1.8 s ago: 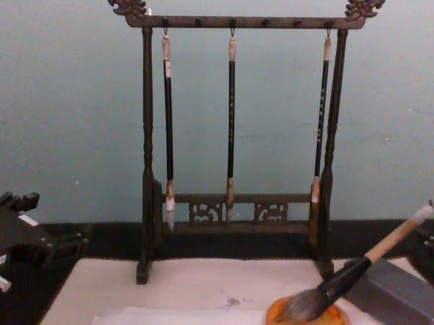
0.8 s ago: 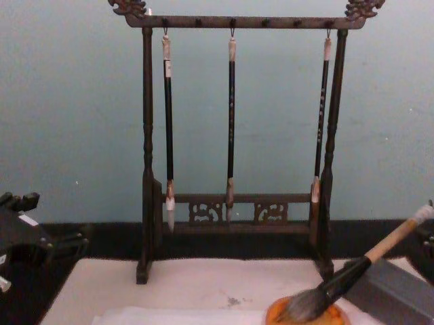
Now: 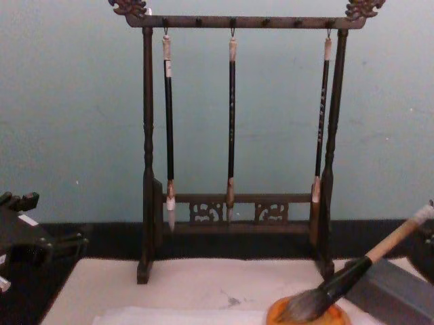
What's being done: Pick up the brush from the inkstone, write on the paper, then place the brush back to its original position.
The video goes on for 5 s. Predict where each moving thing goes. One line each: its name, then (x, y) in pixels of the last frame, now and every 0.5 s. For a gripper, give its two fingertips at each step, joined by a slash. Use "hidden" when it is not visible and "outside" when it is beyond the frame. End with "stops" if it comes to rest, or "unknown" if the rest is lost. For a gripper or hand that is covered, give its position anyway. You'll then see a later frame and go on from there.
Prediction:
large calligraphy brush with wooden handle: (353, 268) (353, 268) (353, 268) (353, 268) (353, 268) (353, 268) (353, 268) (353, 268) (353, 268) (353, 251) (352, 233)
robot's right gripper: (422, 228)/outside outside outside (425, 211)/outside (403, 211)/(430, 247) (392, 203)/(417, 239) (392, 200)/(418, 236) (393, 203)/(416, 234) (399, 211)/(410, 227) (403, 216)/(409, 223) (400, 194)/(405, 201)

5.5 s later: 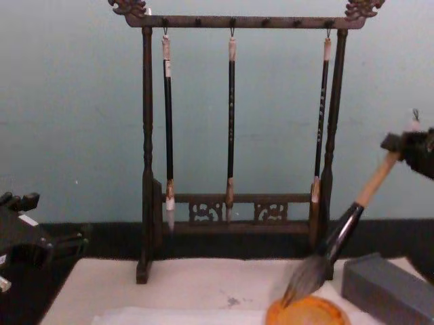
large calligraphy brush with wooden handle: (351, 216) (326, 179) (296, 185) (264, 202) (232, 219) (230, 237) (231, 249) (243, 240) (248, 228) (218, 237) (220, 257)
robot's right gripper: (391, 139)/(397, 146) (344, 75)/(351, 78) (271, 77)/(281, 75) (232, 104)/(243, 101) (223, 119)/(233, 116) (213, 144)/(223, 141) (223, 153)/(233, 150) (242, 152)/(252, 148) (236, 136)/(246, 132) (207, 134)/(218, 131) (213, 159)/(224, 156)

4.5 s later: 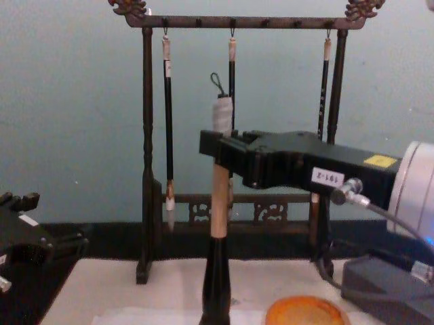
large calligraphy brush with wooden handle: (218, 237) (220, 257) (235, 253) (249, 249) (263, 225) (276, 201) (293, 184) (317, 197) (342, 211) (357, 225) (358, 241)
robot's right gripper: (207, 134)/(218, 131) (213, 159)/(224, 156) (241, 161)/(252, 157) (244, 159)/(254, 155) (257, 134)/(267, 132) (283, 92)/(293, 91) (289, 85)/(299, 84) (314, 91)/(323, 92) (377, 110)/(383, 118) (421, 165)/(426, 174) (433, 192)/outside

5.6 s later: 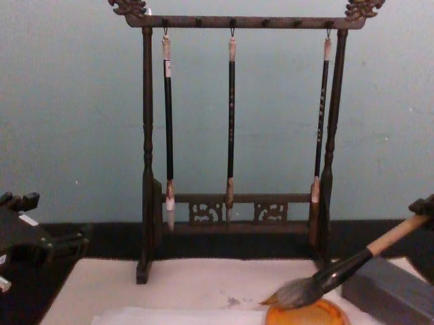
large calligraphy brush with wooden handle: (358, 259) (356, 250) (357, 250) (362, 261) (366, 267) (367, 269) (368, 270) (367, 272) (369, 274) stops
robot's right gripper: (422, 206)/(426, 215) (422, 203)/(427, 213) (421, 190)/(425, 199) (429, 201)/(433, 210) (428, 213)/(433, 222) (429, 214)/(433, 224) (428, 218)/(433, 227) (427, 221)/(431, 231) (429, 225)/(433, 235) (429, 226)/(433, 235) (426, 220)/(433, 240)

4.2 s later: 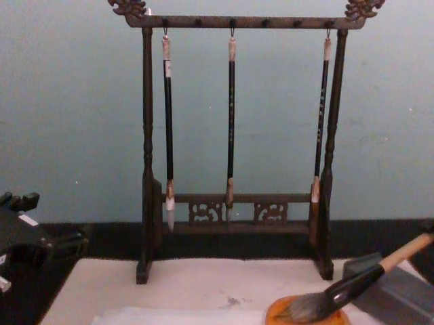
robot's right gripper: (430, 226)/(433, 236) (429, 226)/(433, 235) (423, 215)/outside (421, 205)/outside outside (413, 223)/outside (393, 247)/outside (391, 250)/outside stops

